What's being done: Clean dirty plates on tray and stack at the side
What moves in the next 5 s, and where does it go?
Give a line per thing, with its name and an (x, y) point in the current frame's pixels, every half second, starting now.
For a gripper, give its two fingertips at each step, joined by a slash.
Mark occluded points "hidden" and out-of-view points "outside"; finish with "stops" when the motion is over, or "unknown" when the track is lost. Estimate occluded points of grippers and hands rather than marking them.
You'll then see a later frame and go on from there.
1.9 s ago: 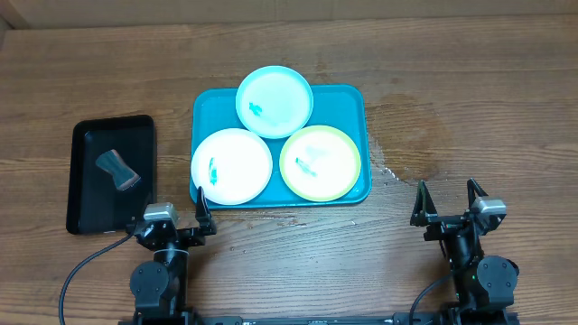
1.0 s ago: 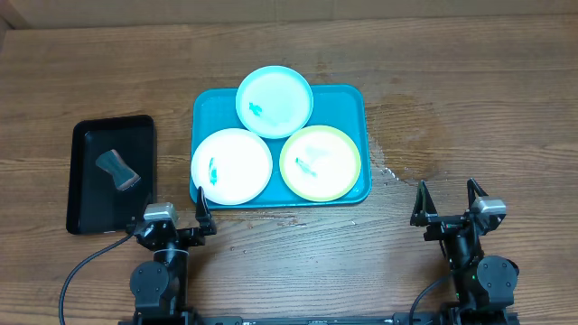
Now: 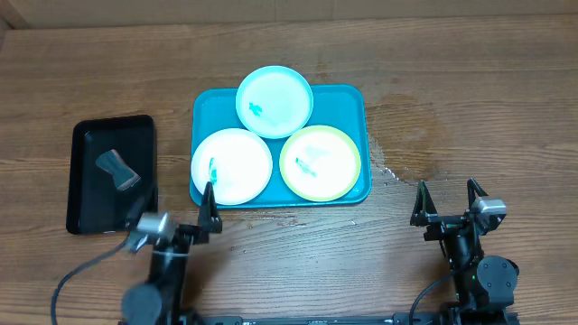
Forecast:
robot's left gripper: (158, 177)/(207, 181) (83, 174)/(156, 183) (126, 98)/(181, 96) (74, 146)/(114, 117) (97, 182)/(128, 154) (112, 169)/(117, 165) (118, 183)/(130, 172) (113, 193)/(142, 164) (130, 183)/(131, 183) (99, 182)/(130, 154) (106, 166)/(107, 165)

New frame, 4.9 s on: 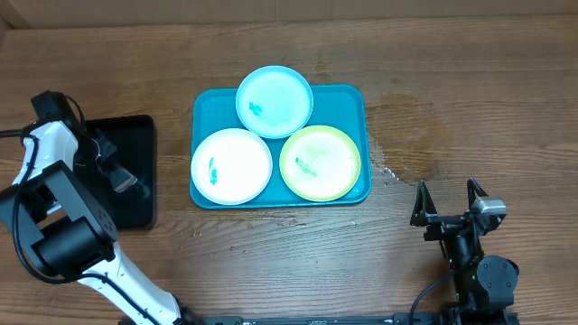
dark green and pink sponge: (117, 173) (117, 175) (120, 174) (116, 165) (106, 151) (112, 158) (141, 160) (204, 153) (233, 158) (234, 164) (234, 164)
robot's left gripper: (100, 171)/(113, 160) (104, 187)/(135, 159) (127, 178)/(133, 172) (118, 178)/(131, 165) (100, 140)/(100, 139) (109, 149)/(109, 149) (99, 116)/(99, 115) (201, 135)/(202, 135) (236, 161)/(236, 161) (208, 149)/(242, 138) (155, 115)/(195, 94)
robot's right gripper: (422, 182)/(469, 180) (422, 182)/(469, 180) (422, 182)/(469, 180) (422, 182)/(469, 180) (422, 182)/(469, 180) (422, 182)/(469, 180) (422, 182)/(469, 180) (422, 182)/(469, 180) (422, 182)/(469, 180) (422, 182)/(469, 180) (432, 175)/(482, 174)

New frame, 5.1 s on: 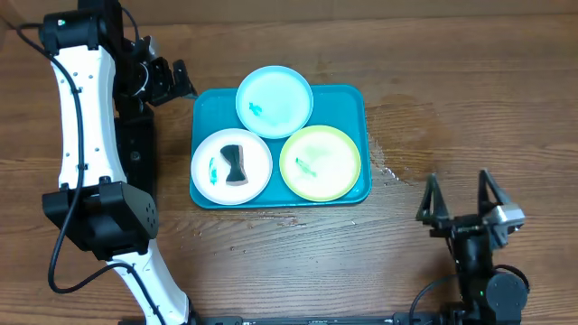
dark green and pink sponge: (234, 164) (234, 164) (234, 164) (234, 164) (234, 164) (234, 164) (234, 164) (234, 164) (234, 164) (231, 165) (214, 166)
robot's left gripper: (155, 116)/(195, 96) (155, 117)/(195, 97) (163, 117)/(204, 98) (165, 117)/(206, 99) (166, 120)/(207, 102) (166, 121)/(207, 103) (179, 130)/(203, 120) (196, 137)/(223, 128) (222, 160)/(235, 155) (229, 166)/(235, 164) (210, 170)/(210, 170)
robot's right gripper: (430, 176)/(478, 170) (437, 217)/(457, 176) (398, 124)/(417, 107) (254, 155)/(294, 145) (243, 156)/(270, 147) (252, 155)/(275, 147) (268, 157)/(274, 155) stops

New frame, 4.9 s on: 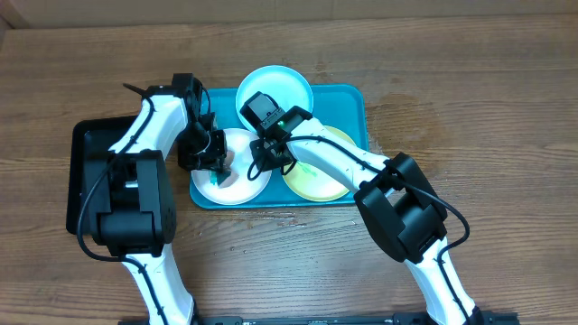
dark green and pink sponge: (218, 169) (199, 157) (222, 154) (210, 154) (225, 158) (225, 156) (194, 148) (162, 145) (126, 157) (112, 162) (119, 158)
white plate: (231, 166) (230, 166) (230, 166) (229, 165) (230, 165) (233, 162) (236, 154) (237, 141) (228, 108) (242, 102) (341, 97)
robot's left gripper: (217, 169)/(217, 169) (198, 152)/(198, 152) (235, 151)/(235, 151) (192, 169)/(192, 169) (235, 146)/(235, 146) (224, 172)/(225, 172) (170, 162)/(170, 162) (149, 144)/(149, 143) (104, 164)/(104, 164) (108, 162)/(108, 162) (113, 158)/(113, 158)
robot's right gripper: (272, 160)/(274, 159) (271, 160)/(273, 159) (270, 159)/(273, 158) (270, 159)/(272, 159) (270, 159)/(272, 158) (271, 159)/(273, 158) (273, 157)/(274, 157) (277, 117)/(277, 117) (248, 83)/(248, 83) (261, 99)/(262, 99) (388, 88)/(388, 88)

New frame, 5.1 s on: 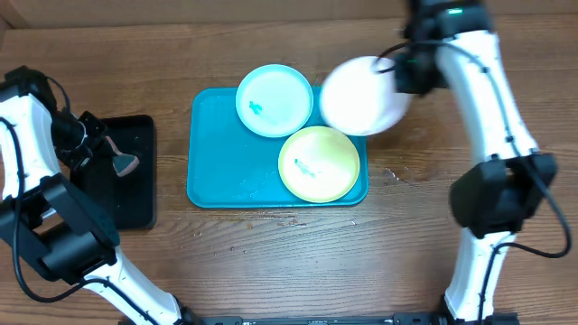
dark green and pink sponge: (121, 157) (131, 151) (141, 145) (143, 145) (145, 142) (146, 141) (146, 141) (146, 141) (156, 139) (200, 128) (240, 136)
white plate: (365, 96) (396, 112) (428, 128) stops
light blue plate: (275, 100) (275, 100) (275, 100) (275, 100) (275, 100) (273, 101) (248, 132) (235, 146) (234, 147) (244, 147) (247, 140)
robot's left gripper: (116, 156)/(116, 156) (130, 146)/(131, 146) (136, 144)/(136, 144) (138, 144)/(138, 143) (141, 141)/(141, 141) (141, 140)/(141, 139) (141, 140)/(141, 139) (141, 140)/(141, 140) (149, 138)/(149, 138) (201, 123)/(201, 123) (246, 127)/(246, 127)
robot's right gripper: (415, 94)/(415, 94) (463, 132)/(471, 135) (398, 100)/(428, 111) (307, 84)/(341, 81) (294, 89)/(314, 85) (300, 92)/(311, 91) (284, 119)/(284, 119) (261, 130)/(279, 121) (267, 129)/(269, 128) (284, 139)/(284, 139) (288, 139)/(288, 139)

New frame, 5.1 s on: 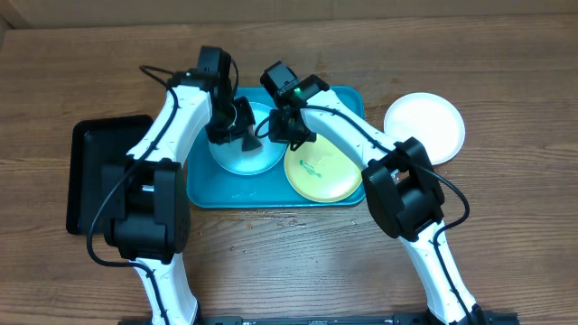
dark green and pink sponge: (248, 137) (246, 147) (230, 119) (251, 138) (208, 153) (240, 134) (217, 152) (166, 143) (98, 140) (88, 144) (79, 147)
light blue plate: (247, 138) (252, 135) (249, 137) (239, 147) (236, 150) (237, 150) (239, 150) (241, 139) (239, 114) (259, 113) (275, 112)
robot's left gripper: (246, 133)/(246, 133) (234, 146)/(237, 146) (229, 113)/(229, 113) (244, 139)/(244, 139) (197, 150)/(197, 150) (239, 132)/(239, 132) (199, 158)/(200, 158) (166, 111)/(166, 111) (82, 141)/(83, 141) (70, 148)/(71, 147) (73, 146)/(73, 146)
robot's right gripper: (290, 138)/(290, 138) (293, 136)/(293, 136) (287, 133)/(287, 133) (279, 138)/(279, 138) (276, 141)/(276, 141) (277, 140)/(277, 140) (279, 141)/(279, 141) (287, 129)/(287, 129) (245, 96)/(245, 96) (244, 110)/(244, 110) (330, 71)/(330, 71)

